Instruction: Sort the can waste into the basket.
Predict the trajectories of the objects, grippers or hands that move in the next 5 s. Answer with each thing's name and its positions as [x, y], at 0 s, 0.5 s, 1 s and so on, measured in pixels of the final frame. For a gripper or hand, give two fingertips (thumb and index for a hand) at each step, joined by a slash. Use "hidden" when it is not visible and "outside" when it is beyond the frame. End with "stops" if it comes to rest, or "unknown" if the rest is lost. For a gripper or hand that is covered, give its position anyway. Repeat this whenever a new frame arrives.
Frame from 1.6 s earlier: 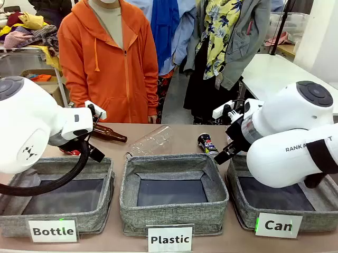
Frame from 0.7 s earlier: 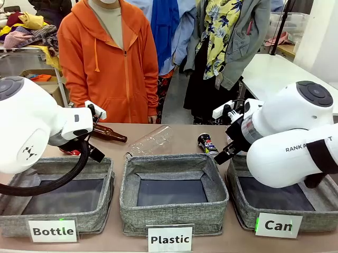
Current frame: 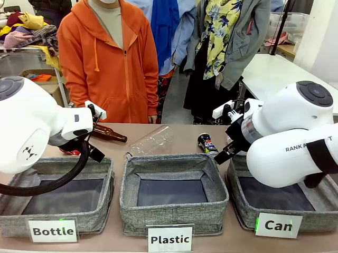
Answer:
large clear plastic bottle: [151, 143] [151, 143] [151, 143] [151, 143] [151, 143] [151, 143] [151, 143] [152, 143] [157, 151] [164, 160] [167, 170]
hand on the right: [149, 123]/[154, 126] [149, 123]/[154, 126] [149, 123]/[154, 126] [149, 123]/[154, 126] [149, 123]/[154, 126] [146, 116]/[148, 121] [147, 118]/[150, 124] [153, 129]/[159, 135] [156, 131]/[164, 140] [158, 130]/[169, 143] [154, 128]/[163, 138]
robot's left gripper: [101, 160]/[83, 148] [127, 146]/[111, 134] [46, 122]/[46, 119] outside outside outside outside [49, 131]/[38, 131] [62, 135]/[47, 136] [66, 133]/[48, 139] [84, 127]/[62, 140]
robot's right gripper: [233, 147]/[216, 160] [239, 130]/[219, 138] [276, 105]/[271, 100] [323, 131]/[326, 116] [320, 131]/[324, 115] [323, 133]/[326, 117] stops

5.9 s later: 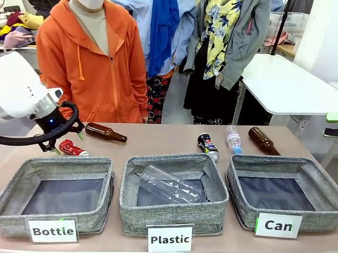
crushed red can: [73, 149] [73, 149] [73, 149] [71, 148] [70, 148] [67, 142] [41, 126] [8, 133] hidden hidden hidden
brown glass bottle: [105, 133] [105, 133] [105, 133] [105, 133] [105, 133] [105, 133] [105, 133] [107, 129] [96, 147] [83, 171] [76, 190]
hand on the left: outside outside outside outside [106, 122]/[104, 127] [121, 101]/[123, 107] [103, 131]/[97, 138] [106, 119]/[101, 135] [96, 131]/[89, 149] [82, 148]/[71, 167] [77, 149]/[65, 166]
hand on the right: [144, 123]/[147, 126] [146, 124]/[149, 128] [147, 124]/[149, 128] [151, 124]/[153, 127] [154, 123]/[157, 126] stops
robot's left gripper: [83, 140]/[60, 153] [79, 147]/[57, 159] [75, 151]/[65, 157] [72, 151]/[66, 155] [71, 150]/[66, 153] [68, 143]/[63, 147] [48, 124]/[42, 128] [9, 134]/[3, 135] [7, 133]/[1, 134] outside outside

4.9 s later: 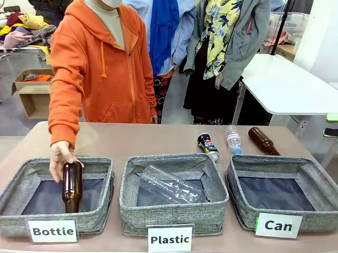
crushed red can: hidden hidden hidden [136, 112] [269, 143] [271, 150] [276, 156] [275, 185] [275, 192] stops
brown glass bottle: [72, 190] [92, 191] [88, 191] [79, 192] stops
brown glass bottle: [264, 142] [264, 142] [264, 142] [264, 142] [264, 142] [264, 142] [264, 142] [264, 142] [264, 142] [262, 130] [222, 102]
hand on the left: [71, 162]/[58, 182] [98, 98]/[96, 105] outside outside outside outside outside outside outside outside [130, 115]/[128, 122]
hand on the right: [153, 122]/[156, 126] [156, 123]/[160, 126] [153, 123]/[157, 126] [151, 123]/[154, 126] [149, 123]/[153, 126] outside [174, 123]/[177, 126] outside [245, 133]/[254, 141] [251, 126]/[262, 126] [213, 97]/[221, 96]
robot's left gripper: outside outside outside [153, 116]/[153, 115] [283, 146]/[278, 143] [285, 156]/[281, 150] [288, 163]/[278, 148] [289, 166]/[278, 151] [278, 155]/[255, 142] [191, 109]/[173, 107] [65, 92]/[61, 107]
robot's right gripper: [323, 133]/[326, 117] [323, 133]/[326, 117] outside outside outside outside outside outside outside outside [334, 130]/outside

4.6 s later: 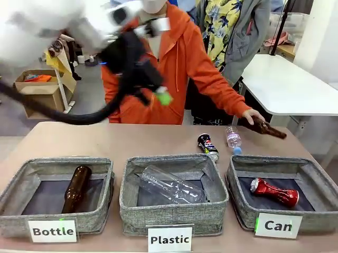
brown glass bottle: [77, 192] [77, 192] [77, 192] [77, 192] [81, 192] [84, 192] [88, 192] [93, 192] [91, 192] stops
brown glass bottle: [261, 127] [206, 101] [136, 98] [115, 110] [97, 140] [79, 170] [67, 194] [73, 194] [71, 194] stops
hand on the left: outside [131, 111]/[131, 119] [130, 92]/[137, 108] [116, 97]/[120, 112] [107, 100]/[110, 112] [99, 102]/[101, 113] [98, 102]/[100, 110] [124, 96]/[129, 101] [127, 100]/[132, 104] [126, 110]/[130, 115] outside
hand on the right: [252, 124]/[265, 122] [198, 96]/[206, 98] [132, 91]/[139, 104] [118, 95]/[125, 104] [123, 101]/[130, 110] [128, 108]/[135, 117] [136, 115]/[142, 123] [149, 123]/[151, 126] [153, 123]/[155, 126] [159, 123]/[164, 126] [194, 126]/[203, 125]
robot's left gripper: [167, 103]/[151, 104] [39, 89]/[40, 109] outside outside outside outside outside outside [22, 119]/[28, 143] [11, 113]/[19, 137] [11, 114]/[19, 138]
robot's right gripper: outside [323, 130]/[330, 113] [308, 127]/[319, 106] [308, 126]/[319, 105] [308, 126]/[319, 106] [308, 126]/[319, 106] [287, 108]/[276, 101] [258, 111]/[238, 109] [259, 111]/[239, 109] [237, 119]/[215, 115] [224, 126]/[202, 124]

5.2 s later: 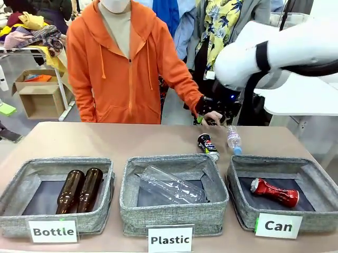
small plastic bottle with blue cap: [234, 140] [234, 140] [208, 135] [187, 156] [184, 170] [184, 173] stops
hand on the right: [208, 126]/[219, 125] [227, 141]/[242, 139] [203, 129]/[216, 135] [185, 136]/[193, 151] [175, 138]/[181, 153] [163, 131]/[167, 140] [152, 123]/[154, 126] [153, 123]/[155, 126] [151, 123]/[153, 126] [153, 123]/[155, 126] [155, 123]/[158, 126]
robot's right gripper: [221, 124]/[200, 122] [284, 120]/[262, 113] outside/[327, 126] outside [324, 149]/[315, 143] [272, 129]/[253, 125] [243, 120]/[221, 121] [222, 139]/[200, 140] [218, 149]/[198, 151] [211, 152]/[204, 152] [209, 151]/[206, 151]

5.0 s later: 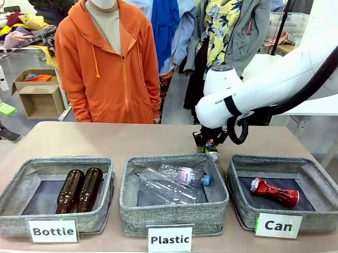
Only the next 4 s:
crushed black Pepsi can: [209, 147] [231, 146] [253, 146] [275, 145] [278, 163] [266, 197] [274, 203] stops
robot's right gripper: [209, 151]/[206, 151] [214, 141]/[206, 142] [240, 116]/[233, 119] [270, 145]/[269, 151] [276, 155]/[277, 164] [278, 153]/[279, 165] [276, 149]/[276, 161] [254, 120]/[253, 108] [242, 105]/[242, 84]

